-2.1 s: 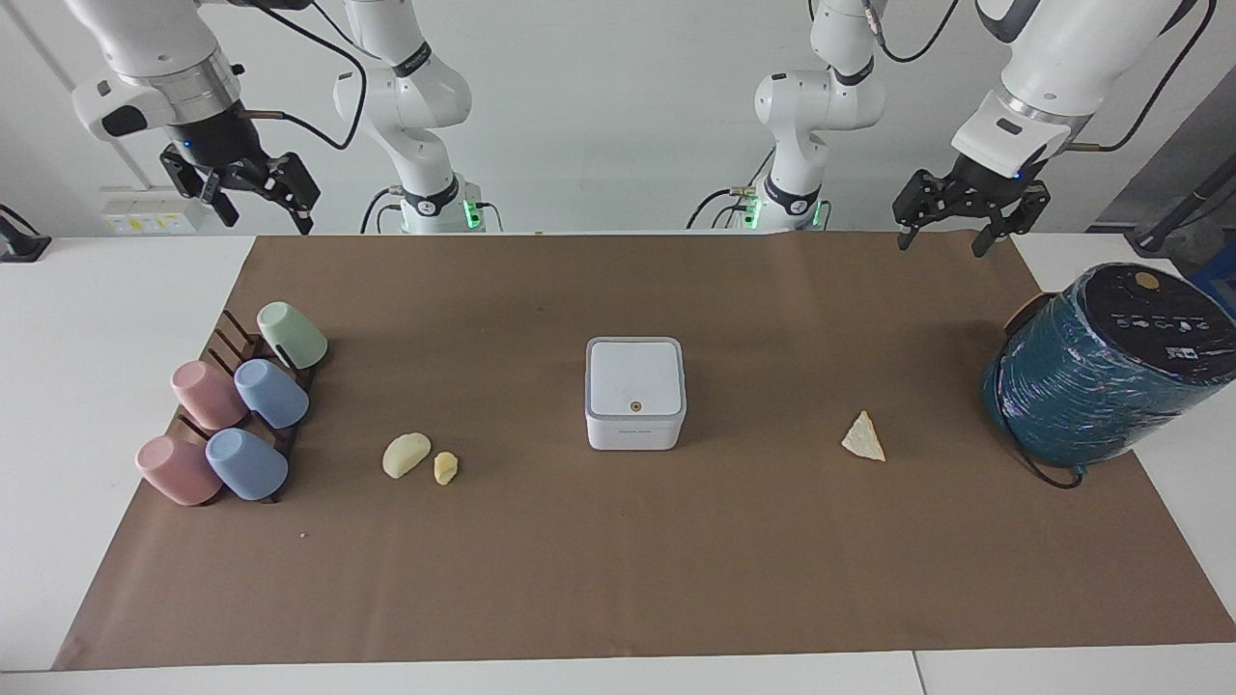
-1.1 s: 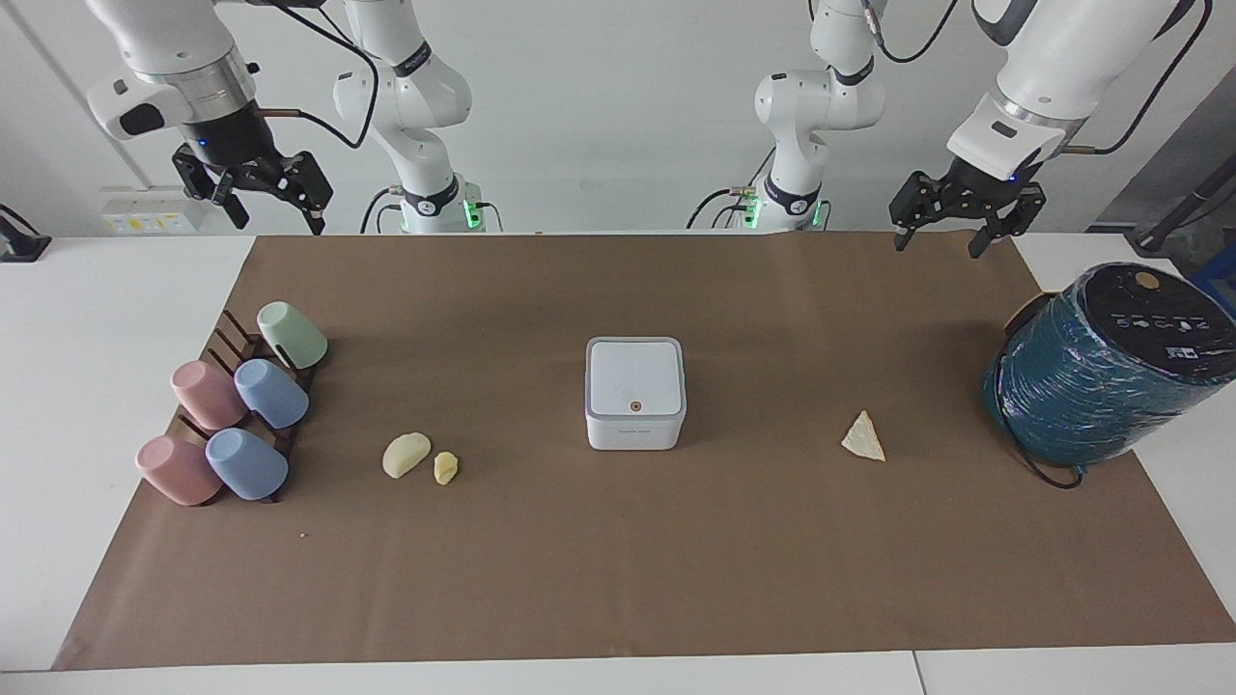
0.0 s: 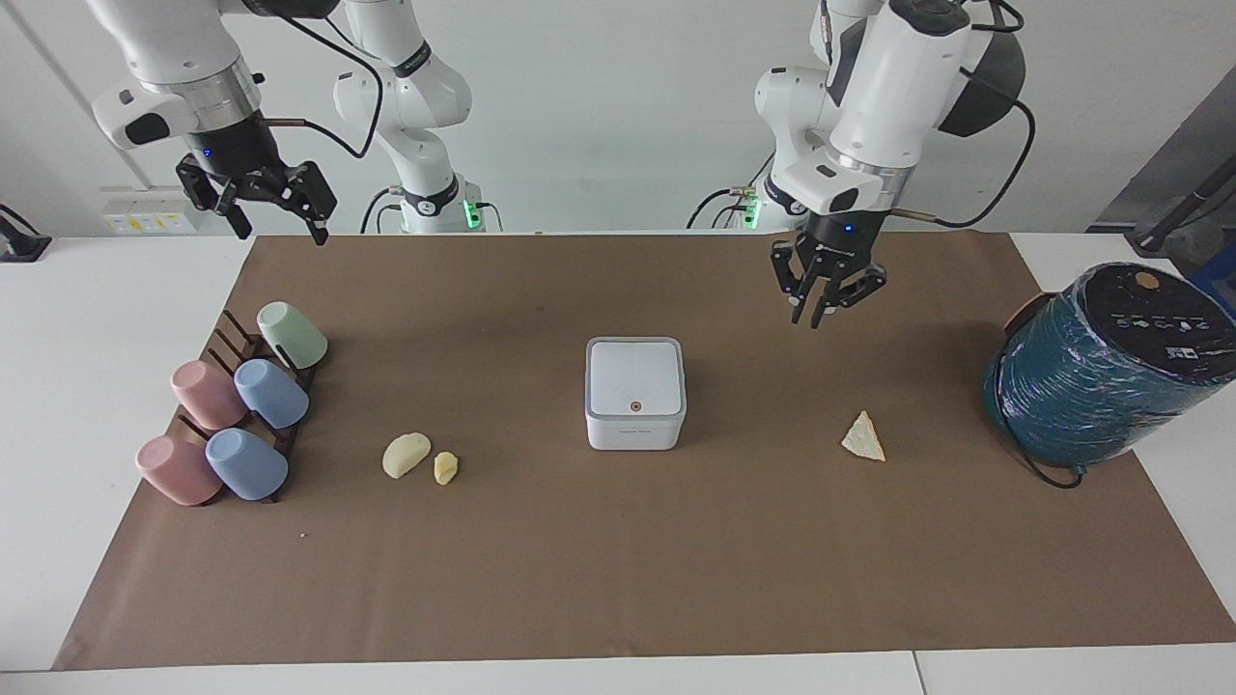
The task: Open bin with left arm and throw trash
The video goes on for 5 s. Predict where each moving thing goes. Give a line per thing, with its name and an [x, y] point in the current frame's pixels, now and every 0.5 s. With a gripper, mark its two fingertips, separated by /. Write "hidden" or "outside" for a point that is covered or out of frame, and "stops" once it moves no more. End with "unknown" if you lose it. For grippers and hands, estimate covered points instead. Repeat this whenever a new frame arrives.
small yellow food scrap: [446, 467] [446, 467] [446, 467] [446, 467] [446, 467] [446, 467] [448, 450] [521, 390] [609, 366] [625, 370] [622, 385]
robot's left gripper: [802, 316]/[827, 322] [714, 367]/[715, 367] [672, 382]/[673, 382] [647, 405]/[648, 405] [637, 412]/[637, 412] [637, 412]/[638, 412] [656, 364]/[657, 364] [713, 319]/[714, 319] [799, 332]/[800, 332] [836, 376]/[888, 379] [866, 407]/[926, 412]
robot's right gripper: [248, 231]/[319, 236] [282, 319]/[352, 320] [355, 416]/[420, 406] [411, 459]/[467, 443] [423, 477]/[469, 463] [441, 477]/[454, 473] [448, 456]/[452, 455] [523, 394]/[528, 394] [610, 368]/[615, 368] [626, 375]/[640, 375] [605, 369]/[656, 370]

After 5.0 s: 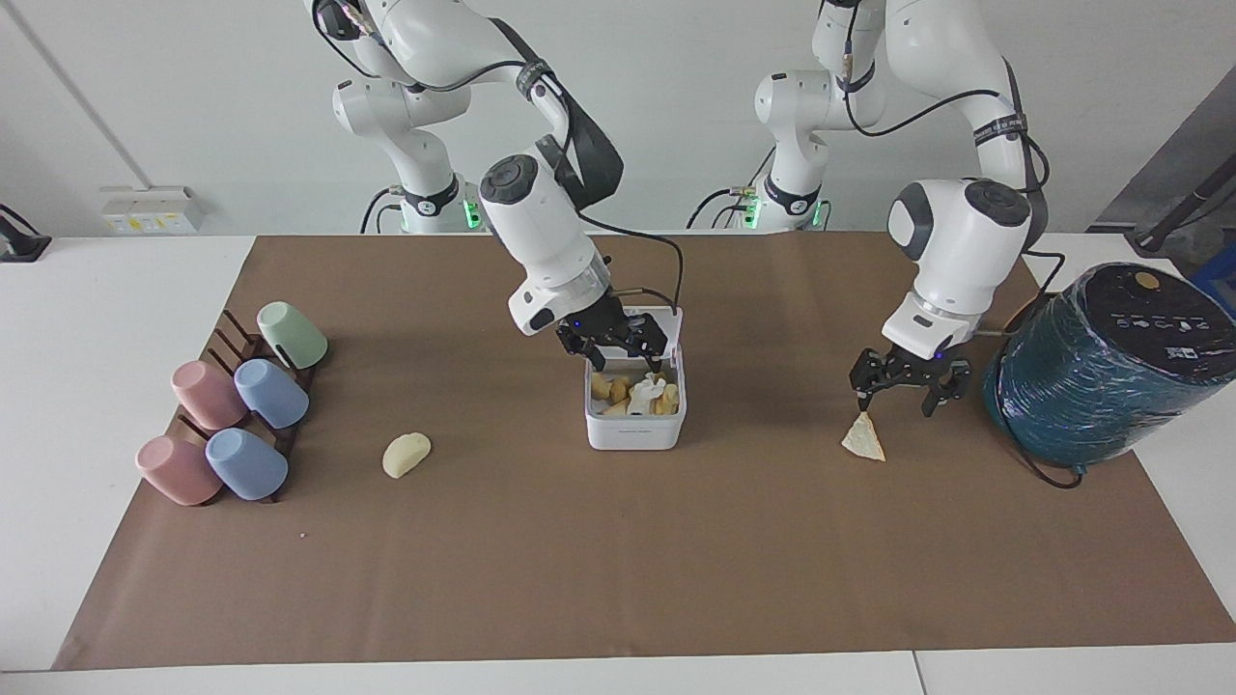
oval cream food scrap: [406, 454] [406, 454] [405, 454] [403, 456] [402, 460] [398, 459] [389, 449] [394, 439] [407, 430] [419, 427] [453, 416]
triangular cream food scrap: [863, 438] [863, 438] [863, 439] [866, 442] [871, 440] [882, 423] [874, 410] [818, 402] [713, 389] [643, 382] [631, 394]
robot's left gripper: [866, 408]/[926, 412] [856, 416]/[912, 424] [849, 419]/[902, 428] [865, 427]/[877, 429] [875, 425]/[881, 426] [887, 405]/[892, 406] [885, 390]/[891, 391] [780, 380]/[786, 382] [691, 371]/[696, 373] [647, 359]/[666, 369] [659, 353]/[711, 379]
robot's right gripper: [604, 369]/[656, 370] [479, 403]/[538, 406] [386, 438]/[444, 441] [370, 457]/[425, 461] [393, 457]/[419, 458] [401, 459]/[410, 459] [389, 446]/[399, 446] [401, 425]/[411, 426] [415, 422]/[425, 423] [430, 419]/[439, 420] [447, 414]/[456, 415]

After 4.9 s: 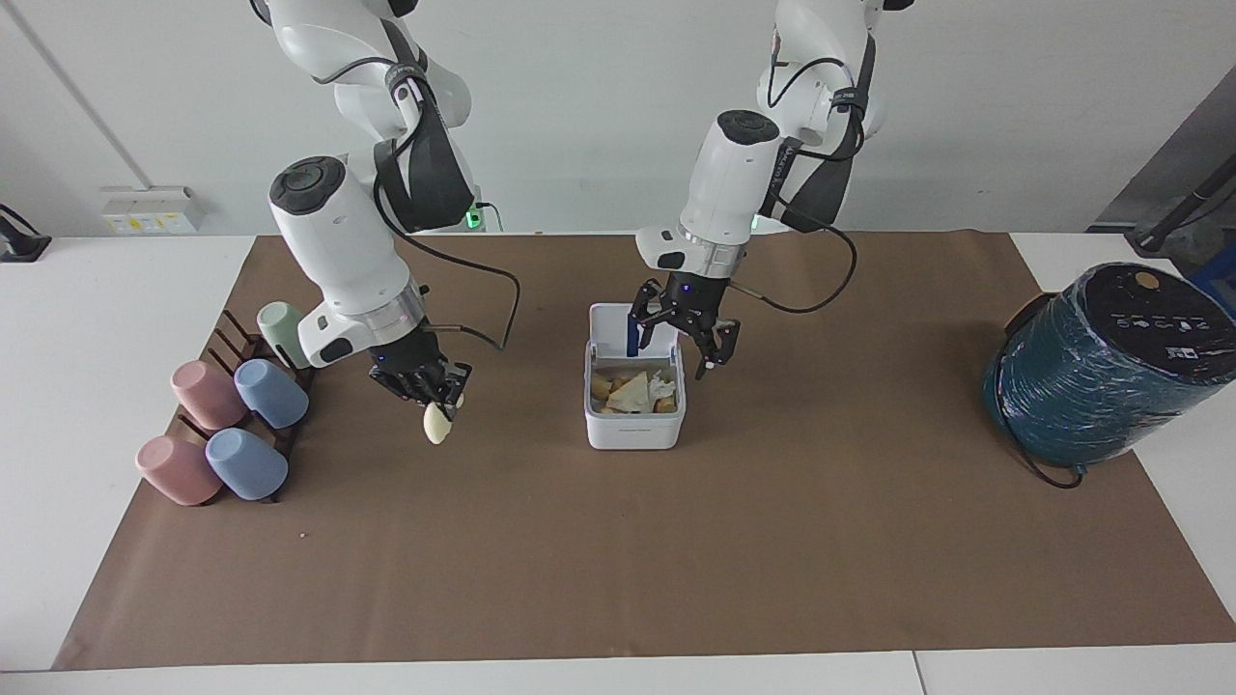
oval cream food scrap: [436, 421] [504, 399] [584, 377] [641, 374] [651, 373] [651, 382] [662, 397] stops
robot's left gripper: [647, 351]/[696, 377] [732, 352]/[790, 372] [834, 318]/[897, 329] [902, 286]/[968, 291] [921, 268]/[991, 274] [908, 259]/[975, 264] stops
robot's right gripper: [439, 416]/[448, 418] [514, 393]/[522, 395] [631, 361]/[639, 363] [647, 369]/[654, 371] [652, 367]/[660, 368] [632, 367]/[675, 372] [622, 373]/[671, 377] [511, 393]/[573, 399] [376, 349]/[445, 359] [286, 289]/[357, 298] [225, 234]/[295, 244]

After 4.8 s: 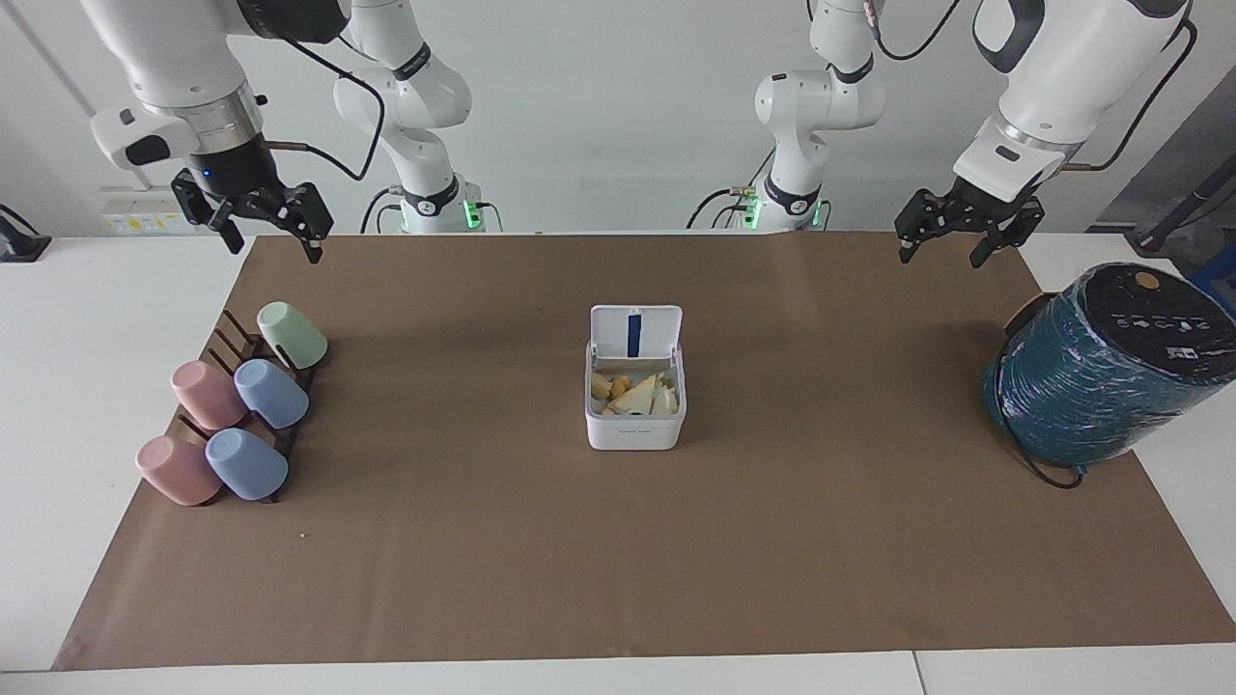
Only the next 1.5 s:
robot's right gripper: [243, 251]/[315, 260] [216, 228]/[285, 238] [232, 230]/[302, 238] [238, 232]/[307, 239]

